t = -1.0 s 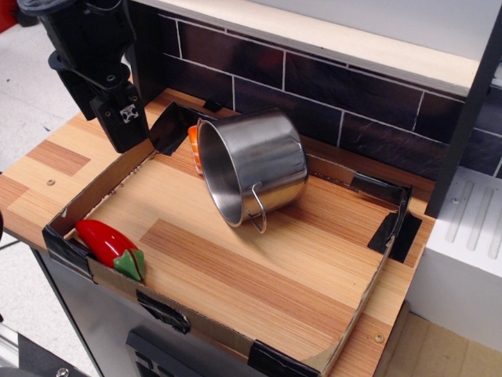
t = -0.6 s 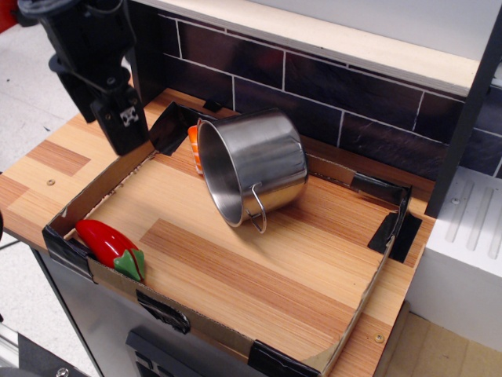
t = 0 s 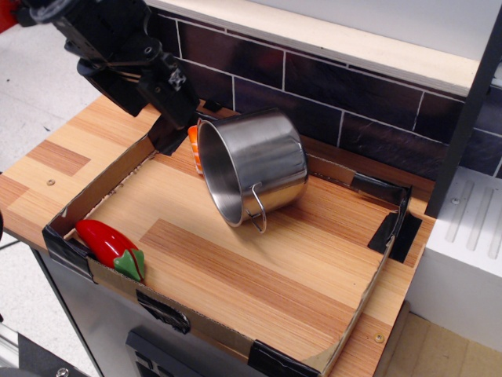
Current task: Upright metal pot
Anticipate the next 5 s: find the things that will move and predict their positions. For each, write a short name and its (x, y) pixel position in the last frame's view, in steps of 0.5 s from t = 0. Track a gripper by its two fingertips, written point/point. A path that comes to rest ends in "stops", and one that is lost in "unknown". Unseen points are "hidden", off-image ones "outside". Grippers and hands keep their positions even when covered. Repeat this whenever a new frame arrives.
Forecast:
metal pot: (252, 167) (252, 167) (252, 167) (252, 167) (252, 167) (252, 161) (224, 164) (210, 186) (224, 197) (238, 199) (242, 198)
orange salmon sushi toy: (209, 149) (209, 149) (209, 149) (209, 149) (209, 149) (209, 149) hidden hidden (186, 147) stops
black robot gripper: (184, 124)/(136, 112) (211, 111)/(160, 121) (221, 122)/(174, 145) (251, 133)/(206, 155) (262, 154)/(225, 165) (260, 164)/(240, 169) (247, 181)/(234, 179) (241, 198)/(226, 196) (271, 210)/(255, 209) (302, 208)/(274, 204) (324, 202)/(258, 195)

